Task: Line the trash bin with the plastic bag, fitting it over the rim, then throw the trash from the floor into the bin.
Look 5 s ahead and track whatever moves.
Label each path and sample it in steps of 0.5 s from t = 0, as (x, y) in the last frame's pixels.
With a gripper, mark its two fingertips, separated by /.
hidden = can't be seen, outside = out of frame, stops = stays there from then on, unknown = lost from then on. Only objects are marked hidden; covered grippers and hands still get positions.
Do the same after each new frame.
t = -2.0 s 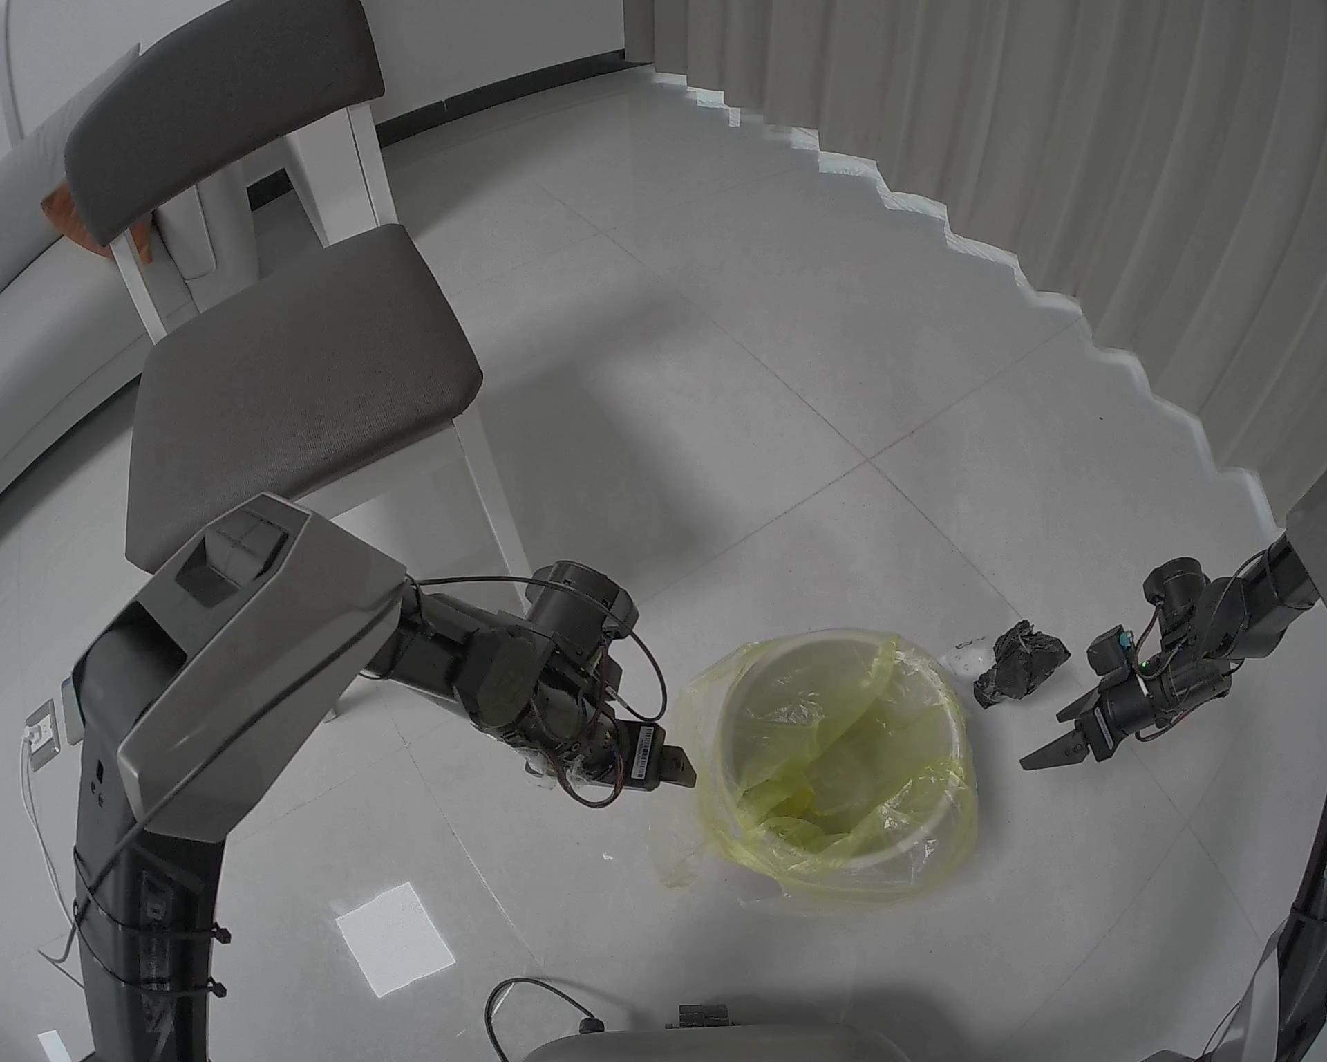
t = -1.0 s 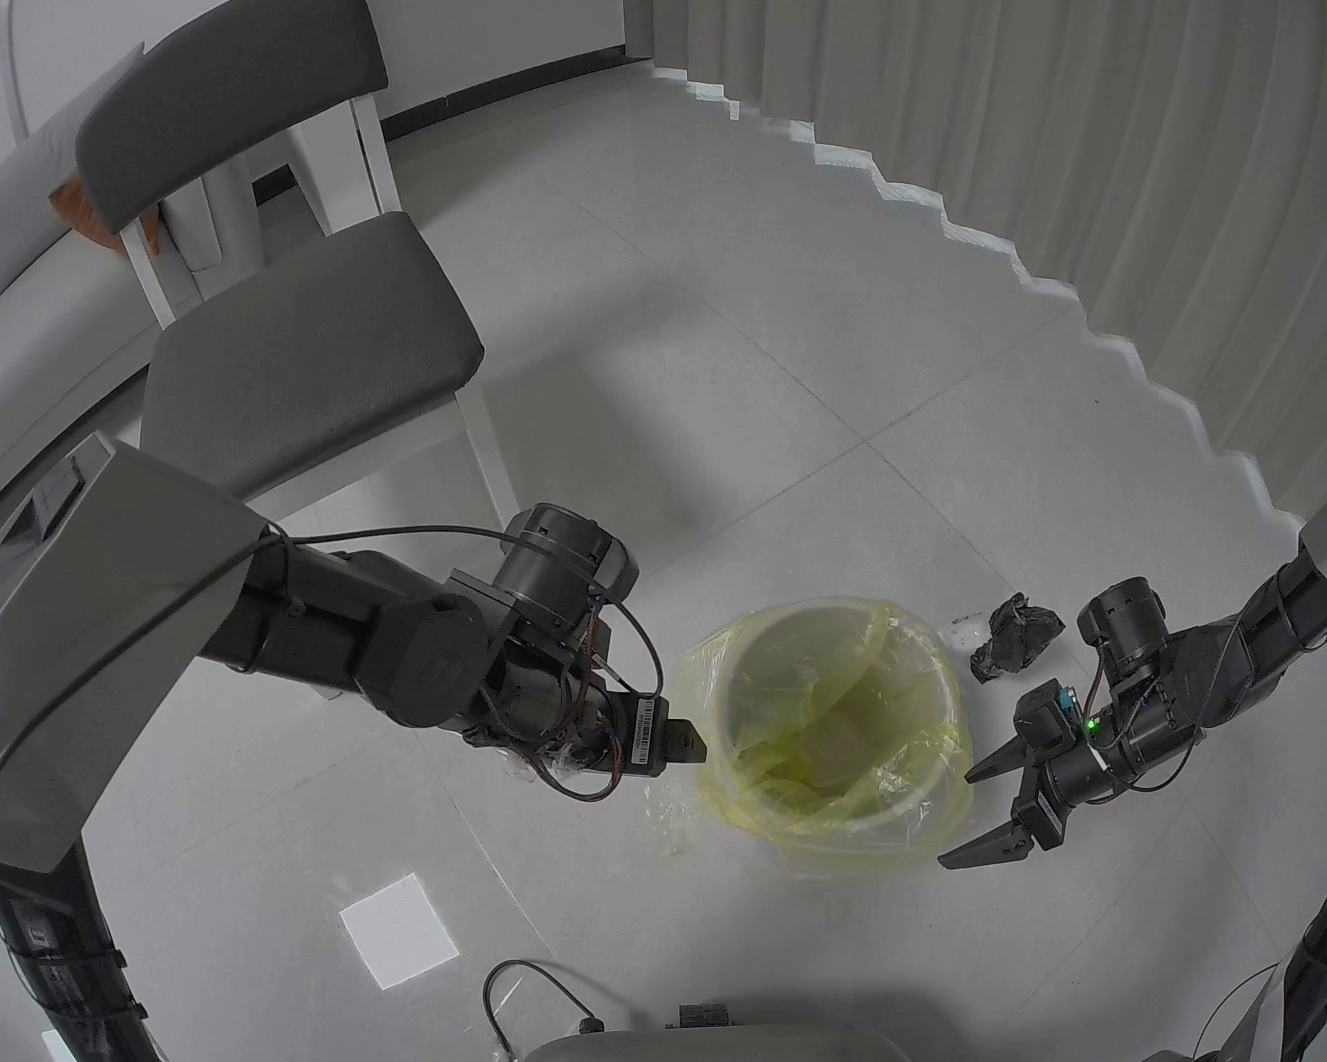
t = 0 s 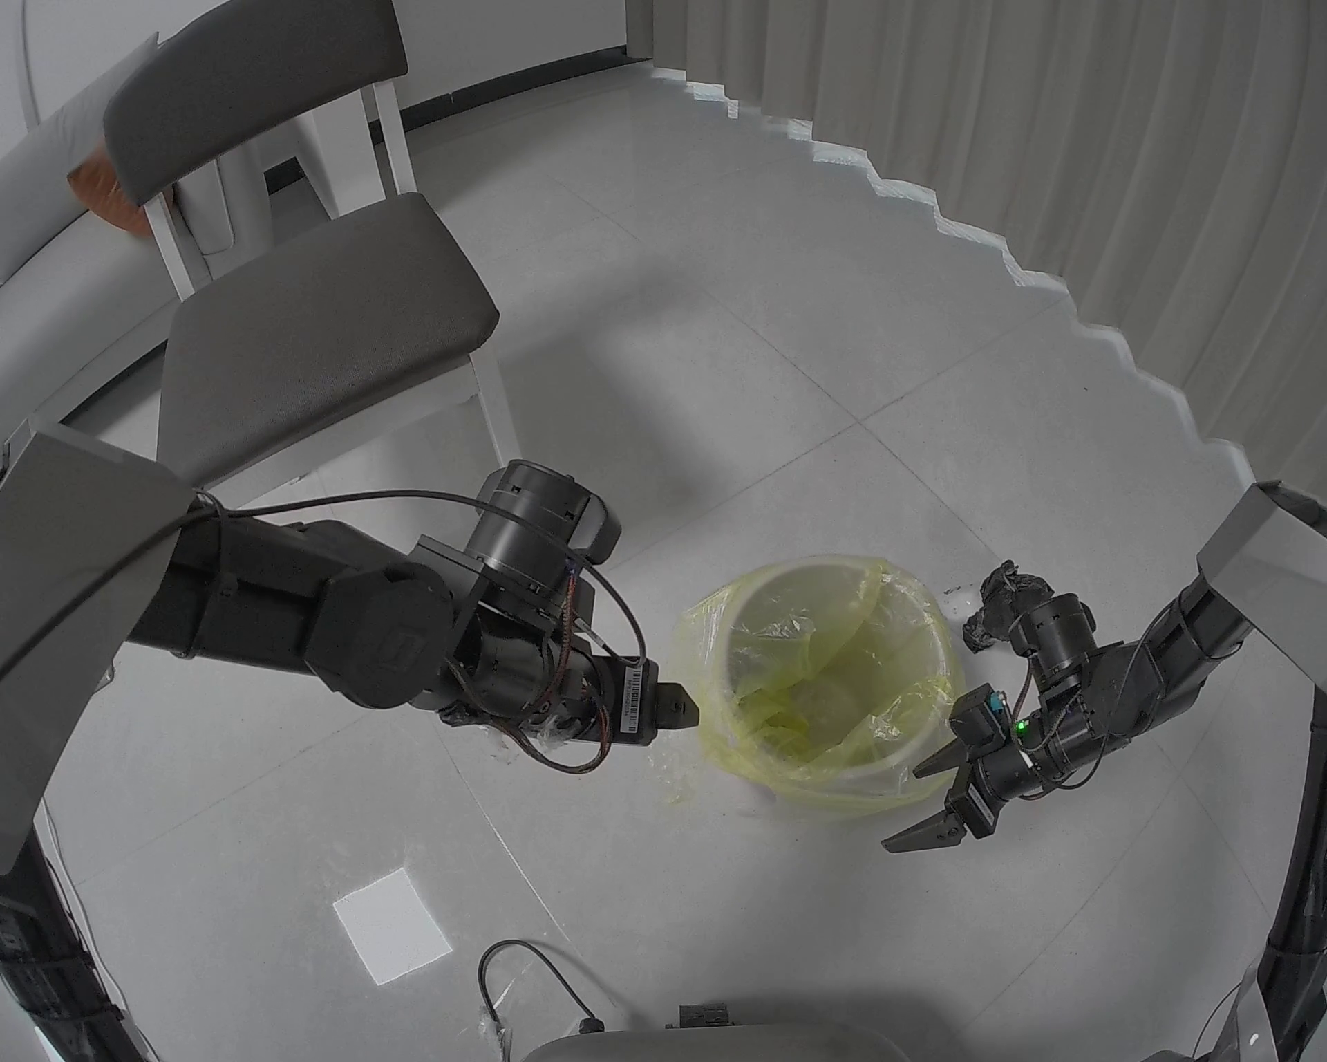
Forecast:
robot's left gripper: (574, 712)/(693, 719) (574, 701)/(694, 706) (573, 705)/(694, 711) (574, 718)/(694, 726) (593, 730)/(718, 738) (561, 738)/(688, 746) (540, 733)/(667, 738) (533, 730)/(659, 734) (512, 738)/(637, 742) (495, 728)/(617, 729) (497, 723)/(620, 725)
robot's right gripper: (884, 843)/(914, 777) (850, 852)/(882, 792) (846, 863)/(877, 805) (926, 832)/(957, 765) (905, 775)/(936, 703) (869, 782)/(899, 713) (817, 817)/(841, 744) (782, 851)/(803, 775) (751, 867)/(774, 796) (740, 861)/(764, 794) (754, 874)/(776, 804)

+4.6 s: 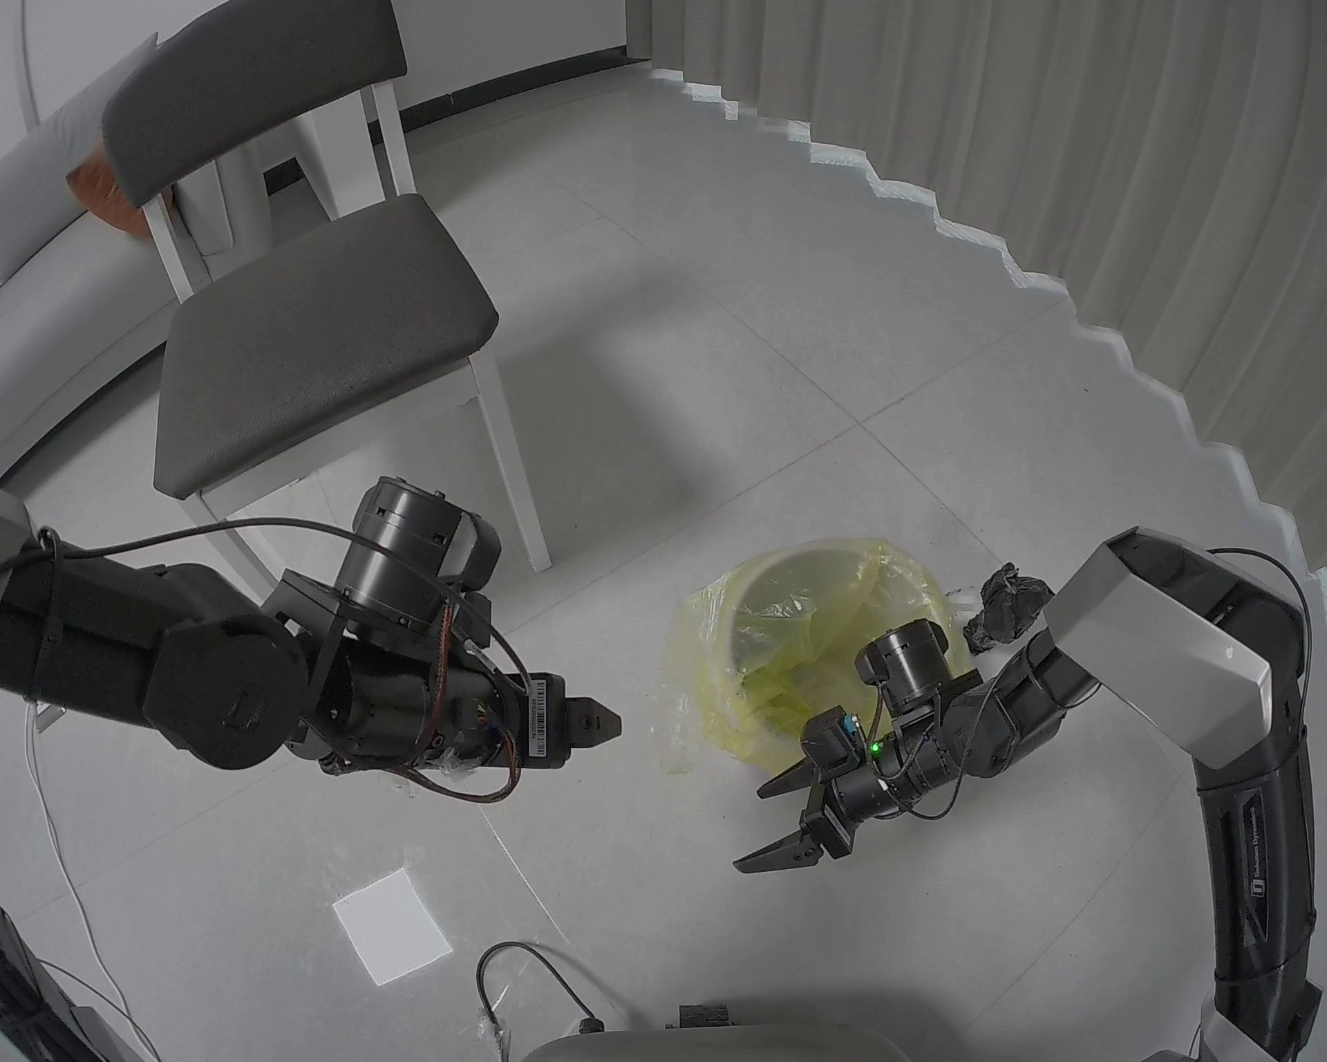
white trash bin: (833, 660) (833, 660) (833, 660) (843, 694) (854, 760) (858, 787) (860, 820) stops
yellow plastic bag: (819, 664) (821, 662) (824, 662) (833, 697) (841, 763) (842, 791) (842, 823) stops
crumpled black plastic with white paper: (999, 606) (999, 606) (999, 606) (1007, 632) (1018, 682) (1020, 703) (1023, 728) (1021, 733) (1020, 731) (1040, 670) (1065, 596)
robot's left gripper: (494, 728)/(616, 729) (501, 721)/(625, 723) (549, 683)/(680, 675) (599, 661)/(730, 647) (596, 662)/(729, 648) (570, 639)/(706, 616) (555, 643)/(696, 621) (543, 650)/(685, 629) (540, 647)/(681, 625) (537, 687)/(679, 670) (488, 737)/(630, 728)
robot's right gripper: (739, 864)/(763, 797) (763, 876)/(784, 805) (897, 794)/(924, 721) (1057, 705)/(1096, 657) (1077, 674)/(1125, 627) (1054, 691)/(1103, 650) (1035, 708)/(1083, 670) (1025, 731)/(1073, 696) (1040, 725)/(1050, 718) (1065, 705)/(1068, 703) (1107, 579)/(1109, 577)

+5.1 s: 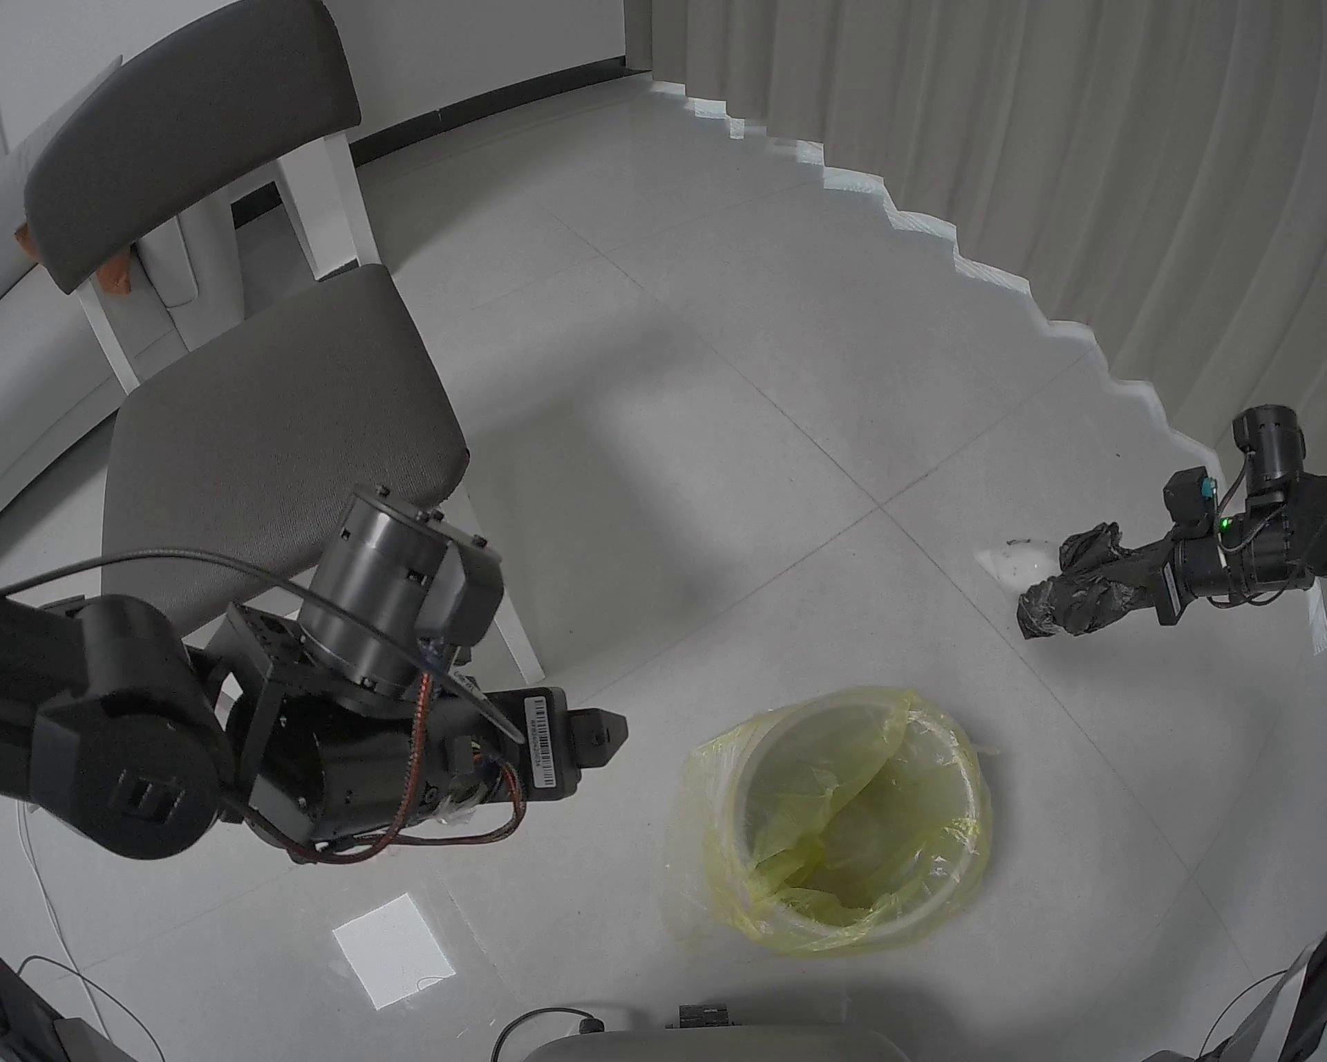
crumpled black plastic with white paper: (1070, 581) (1028, 801) (983, 823) (916, 788) (900, 817) (931, 840) (919, 838) (907, 831) (896, 824) (886, 819) (878, 817)
robot's left gripper: (470, 745)/(612, 735) (363, 725)/(499, 700) (329, 704)/(458, 671) (296, 686)/(419, 645) (282, 660)/(403, 611) (279, 650)/(398, 598) (278, 651)/(396, 599) (274, 658)/(391, 606) (271, 659)/(386, 606) (270, 653)/(384, 599) (262, 650)/(376, 594)
robot's right gripper: (1102, 571)/(1104, 568) (1082, 782)/(1084, 776) (1029, 802)/(1031, 797) (951, 772)/(952, 767) (943, 794)/(945, 790) (970, 828)/(971, 824) (954, 819)/(956, 815) (908, 781)/(909, 777) (905, 791)/(906, 787) (923, 797)/(925, 793) (877, 783)/(879, 779)

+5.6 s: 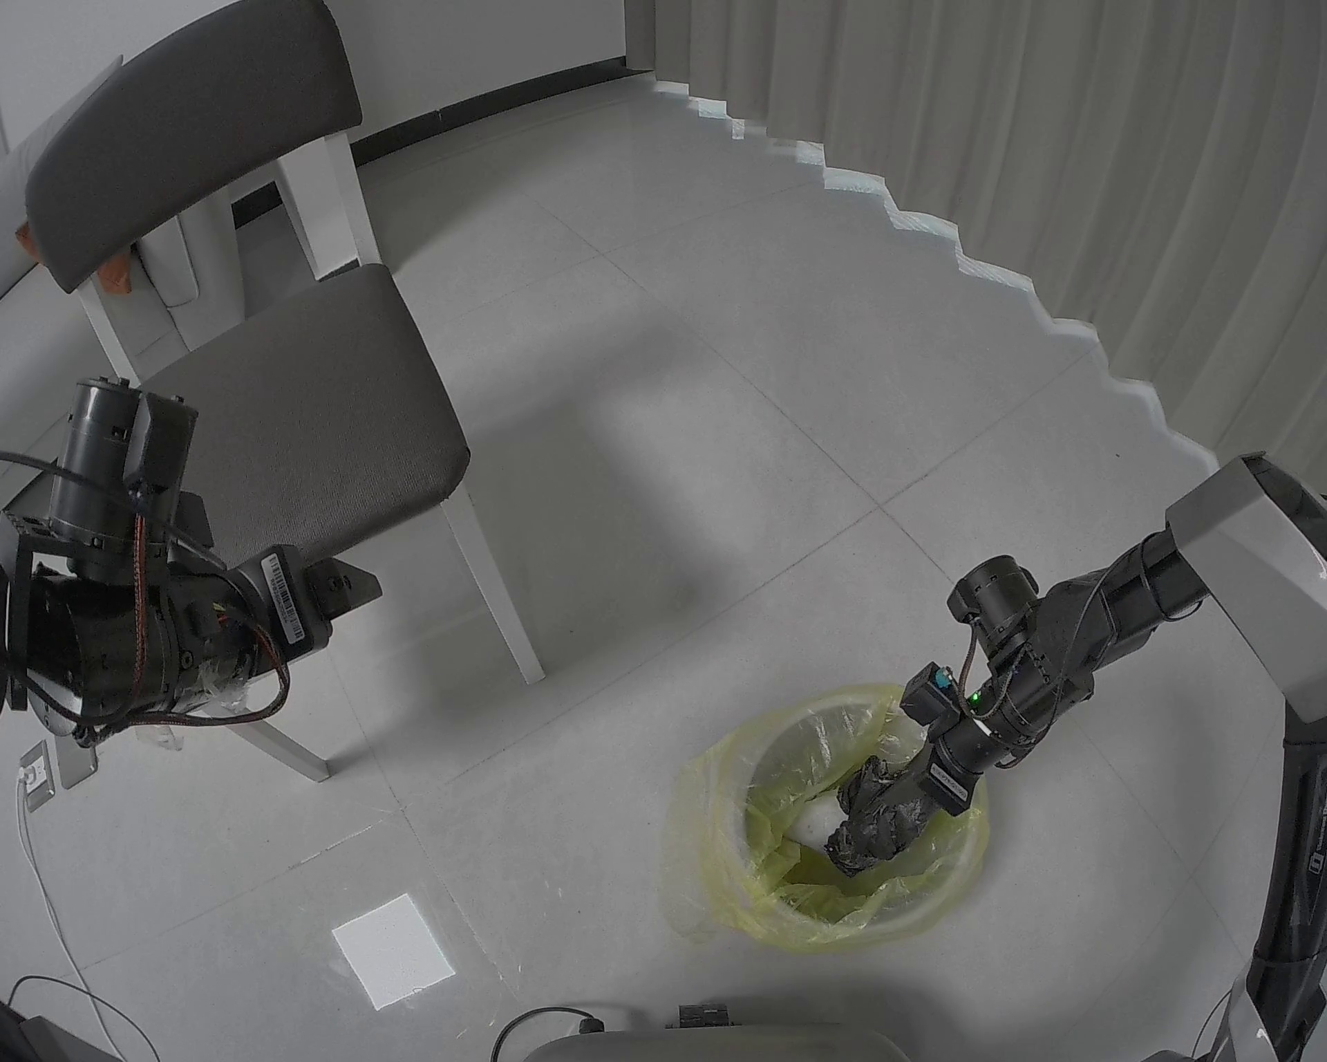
robot's left gripper: (264, 649)/(377, 592) (262, 646)/(374, 588) (261, 646)/(374, 589) (258, 645)/(370, 587) (253, 643)/(364, 584) (242, 650)/(356, 604) (170, 614)/(276, 581) outside/(38, 690) outside/(3, 932) outside outside/(31, 841)
robot's right gripper: (886, 798)/(887, 795) (861, 806)/(862, 802) (856, 814)/(861, 803) (843, 844)/(873, 776) (852, 829)/(882, 758) (906, 795)/(942, 714) (1003, 599)/(1067, 533) (1187, 444)/(1244, 405) outside (1267, 865)/outside (1245, 888)/(1320, 821)

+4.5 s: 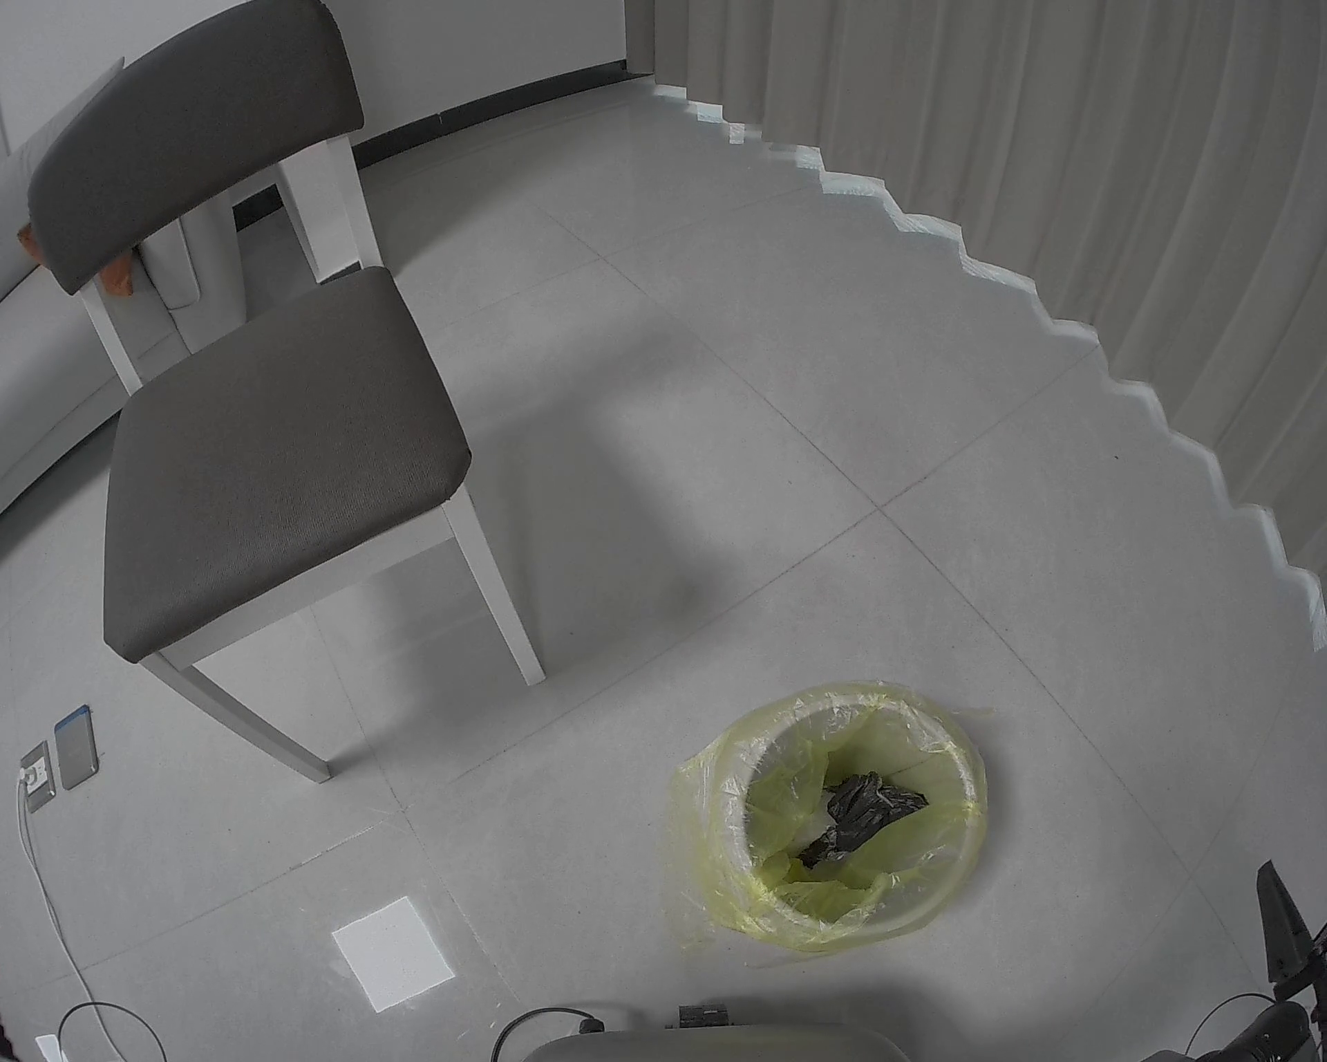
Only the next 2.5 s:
robot's left gripper: outside outside/(31, 841) (36, 877)/(116, 904) (43, 876)/(141, 921) (42, 881)/(128, 910) (43, 881)/(128, 910)
robot's right gripper: (1267, 865)/outside (1245, 888)/(1320, 821) (1263, 871)/outside (1226, 908)/(1300, 848) (1249, 891)/(1319, 843) (1249, 892)/(1320, 842)

